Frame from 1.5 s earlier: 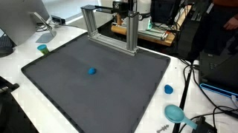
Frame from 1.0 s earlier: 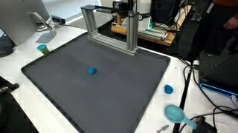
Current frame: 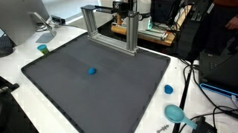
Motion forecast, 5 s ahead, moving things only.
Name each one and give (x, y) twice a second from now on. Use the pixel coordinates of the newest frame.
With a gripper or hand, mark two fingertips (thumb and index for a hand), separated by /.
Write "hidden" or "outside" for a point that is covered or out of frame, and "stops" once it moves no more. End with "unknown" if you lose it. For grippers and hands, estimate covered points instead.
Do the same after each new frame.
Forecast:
gripper: outside outside (110, 0)/(123, 2) (111, 2)/(123, 5) (112, 3)/(124, 5) (113, 5)/(125, 7) (113, 6)/(125, 8) (113, 6)/(124, 8) stops

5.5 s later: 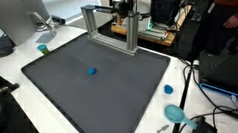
gripper: (111, 6)/(124, 7) (111, 5)/(124, 7) (112, 6)/(123, 8) (111, 6)/(122, 8) (111, 6)/(123, 8) (112, 6)/(125, 8) (114, 8)/(123, 10) stops

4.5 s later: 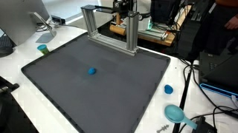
wooden roller with handle: (119, 24) (120, 24) (120, 24) (120, 24) (120, 24) (119, 24) (119, 24) (119, 24) (119, 24) (115, 26) (108, 30)
human hand on the right: (225, 26)/(227, 29) (225, 26)/(227, 29) (225, 27)/(228, 29) (224, 26)/(227, 29) (225, 26)/(228, 29) (224, 26)/(227, 29) (224, 26)/(227, 29) (224, 27)/(227, 29) (224, 27)/(226, 30) outside (234, 30)/(237, 32)
gripper: (115, 7)/(122, 9) (115, 8)/(122, 10) (115, 8)/(123, 10) (113, 4)/(124, 7) (114, 6)/(122, 7) (114, 6)/(121, 8) (114, 6)/(123, 7) (116, 7)/(122, 8) (115, 7)/(121, 8) (113, 6)/(120, 7) (103, 7)/(110, 9)

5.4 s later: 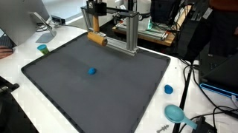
wooden roller with handle: (97, 31) (97, 32) (93, 43) (84, 56) (87, 57) (90, 59) (93, 61) (93, 59) (91, 60) (89, 64) (88, 65)
gripper: (91, 8)/(98, 10) (92, 9)/(98, 10) (88, 20)/(94, 23) (79, 36)/(84, 40) (82, 39)/(88, 43) (84, 44)/(90, 47) (88, 47)/(94, 49) (88, 41)/(94, 43) (87, 43)/(93, 46) (85, 48)/(91, 50) (84, 48)/(89, 51)

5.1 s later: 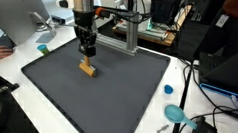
wooden roller with handle: (87, 65) (85, 68) (86, 59) (93, 61) (92, 61) (90, 61) (87, 60) (88, 62) (90, 64) stops
human hand on the left: (0, 47)/(8, 47) (0, 47)/(8, 47) (0, 47)/(8, 47) (0, 47)/(8, 47) (0, 47)/(8, 47) (0, 47)/(8, 47) (0, 47)/(8, 47) (0, 47)/(8, 47) (0, 47)/(8, 47) (0, 43)/(7, 43) (0, 38)/(6, 38)
gripper: (84, 48)/(89, 52) (82, 49)/(88, 51) (83, 42)/(88, 45) (89, 44)/(95, 47) (89, 45)/(95, 48) (85, 43)/(91, 46) (84, 44)/(89, 47) (86, 46)/(91, 49) (87, 47)/(93, 50) stops

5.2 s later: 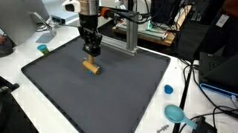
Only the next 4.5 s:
wooden roller with handle: (91, 64) (92, 63) (92, 62) (92, 62) (92, 62) (66, 60) (41, 59) (34, 57) (67, 54) (91, 54)
blue play dough lump: (92, 71) (92, 70) (93, 69) (93, 69) (94, 69) (68, 69) (42, 70) (36, 70) (71, 69) (95, 68)
human hand on the left: (0, 36)/(6, 36) (0, 37)/(4, 37) (0, 37)/(3, 37) (0, 37)/(3, 38) (0, 37)/(4, 38) (72, 38)/(77, 38) (143, 38)/(151, 38) (159, 38)/(167, 38) (64, 38)/(69, 38) (0, 37)/(4, 38)
gripper: (88, 48)/(94, 51) (88, 47)/(94, 51) (88, 47)/(94, 50) (88, 47)/(94, 50) (88, 46)/(94, 50) (87, 46)/(93, 49) (87, 46)/(93, 47) (86, 41)/(92, 43) (81, 33)/(88, 35) (85, 37)/(91, 39)

